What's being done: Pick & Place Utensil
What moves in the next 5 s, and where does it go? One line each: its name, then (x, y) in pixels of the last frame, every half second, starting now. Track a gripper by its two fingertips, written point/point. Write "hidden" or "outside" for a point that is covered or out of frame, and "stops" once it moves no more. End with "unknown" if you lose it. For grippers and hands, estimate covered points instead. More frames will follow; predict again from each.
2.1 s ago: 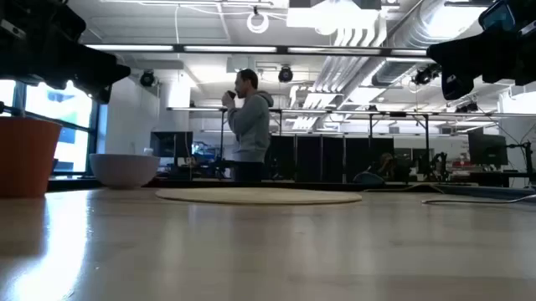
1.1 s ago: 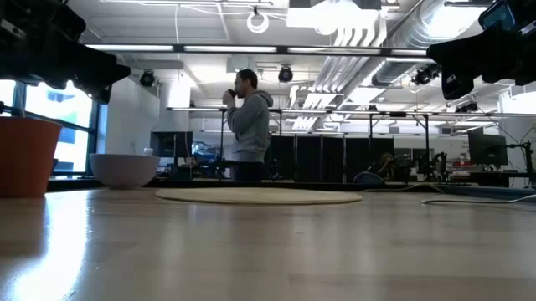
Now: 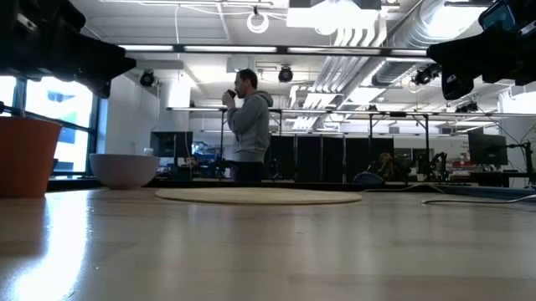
pale lilac bowl: (124, 171) (124, 171) (124, 171) (124, 171) (124, 171) (124, 171) (124, 171) (128, 169) (151, 159) (174, 150) (200, 145)
robot's left gripper: (136, 64)/(126, 55) (147, 72)/(145, 65) (150, 90)/(155, 87) (147, 128)/(160, 128) (136, 146)/(150, 149) (133, 157)/(146, 160) (135, 159)/(143, 161) (135, 161)/(136, 161) (136, 161)/(136, 161) (167, 133)/(167, 133) (222, 129)/(222, 129)

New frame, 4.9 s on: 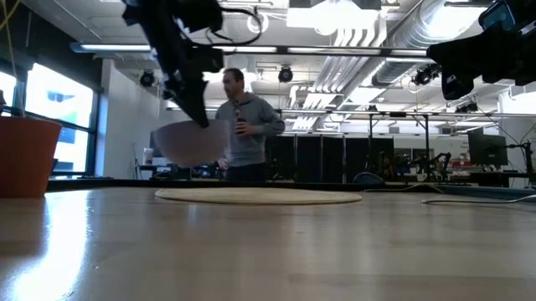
pale lilac bowl: (192, 142) (234, 154) (259, 163) (259, 166) (259, 169) stops
robot's left gripper: (208, 127)/(209, 127) (254, 142)/(254, 142) (257, 156)/(257, 156) (257, 157)/(256, 158) (256, 138)/(254, 138) (203, 69)/(196, 59) (103, 68)/(96, 54) (42, 73)/(34, 64) (24, 87)/(28, 85) (22, 92)/(27, 98) (31, 118)/(40, 121)

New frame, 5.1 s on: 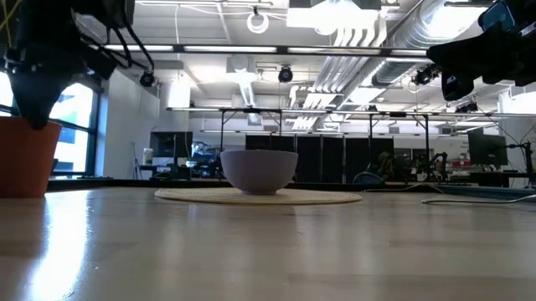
orange-red cup: (20, 156) (35, 156) (94, 159) (96, 159) (97, 159) (97, 159) (99, 159) (103, 159) (104, 159) (104, 158) (106, 149)
robot's left gripper: (30, 123)/(37, 129) (63, 136)/(70, 136) (114, 136)/(120, 126) (99, 90)/(104, 78) (17, 128)/(23, 124) (53, 167)/(82, 164) (74, 179)/(102, 180) (85, 181)/(113, 185) (96, 187)/(128, 189) (98, 185)/(131, 187) (105, 171)/(127, 173)

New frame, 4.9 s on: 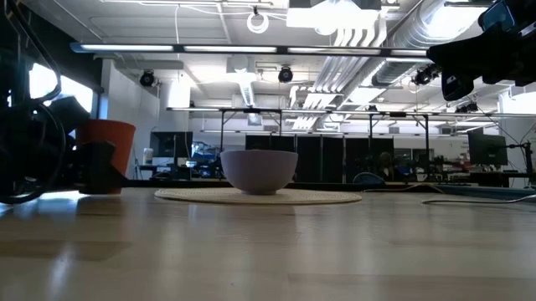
orange-red cup: (103, 156) (118, 120) (155, 82) (196, 54) (220, 52) (221, 54) (220, 54) stops
robot's left gripper: (103, 178)/(125, 181) (118, 146)/(137, 149) (165, 121)/(171, 119) (217, 96)/(220, 84) (236, 91)/(240, 78) (234, 97)/(239, 88) (236, 97)/(237, 88) (240, 91)/(237, 80) (241, 99)/(238, 90) (233, 102)/(230, 93) (231, 96)/(227, 83)
robot's right gripper: (429, 52)/(428, 53) (429, 52)/(428, 53) (429, 48)/(428, 49) (427, 28)/(426, 29) (400, 34)/(398, 35) (313, 36)/(309, 44) (257, 35)/(259, 54) (219, 25)/(221, 54) (203, 16)/(210, 45) (204, 19)/(211, 45) (203, 14)/(211, 42)

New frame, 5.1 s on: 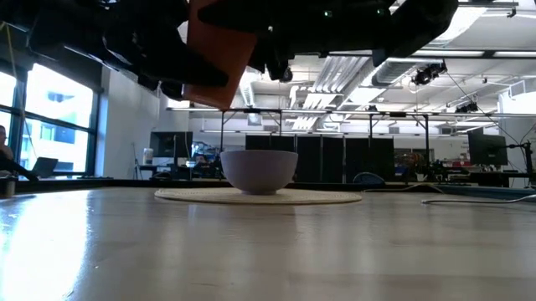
orange-red cup: (218, 50) (222, 53) (249, 64) (293, 79) (297, 124) (300, 144) (308, 148) (310, 156) (309, 161) (309, 166) (311, 167)
robot's left gripper: (232, 95)/(228, 82) (232, 95)/(228, 81) (205, 119)/(199, 111) (176, 136)/(161, 133) (174, 138)/(161, 134) (174, 139)/(161, 134) (178, 133)/(171, 130) (185, 125)/(180, 119) stops
robot's right gripper: (203, 15)/(212, 43) (204, 20)/(212, 46) (233, 31)/(246, 48) (276, 67)/(296, 73) (280, 119)/(295, 122) (278, 128)/(293, 133) (295, 134)/(310, 140) (295, 142)/(309, 145) (293, 151)/(308, 154) stops

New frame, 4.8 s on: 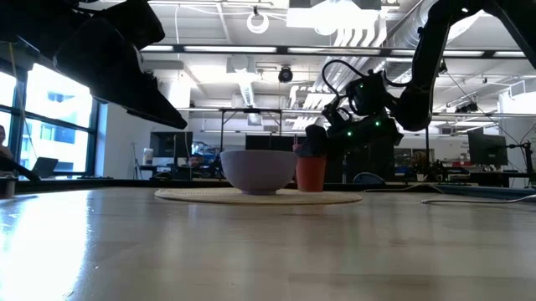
robot's right gripper: (292, 153)/(310, 155) (295, 162)/(312, 163) (298, 172)/(316, 173) (313, 174)/(330, 174) (355, 161)/(365, 160) (451, 142)/(452, 164) outside outside outside outside outside

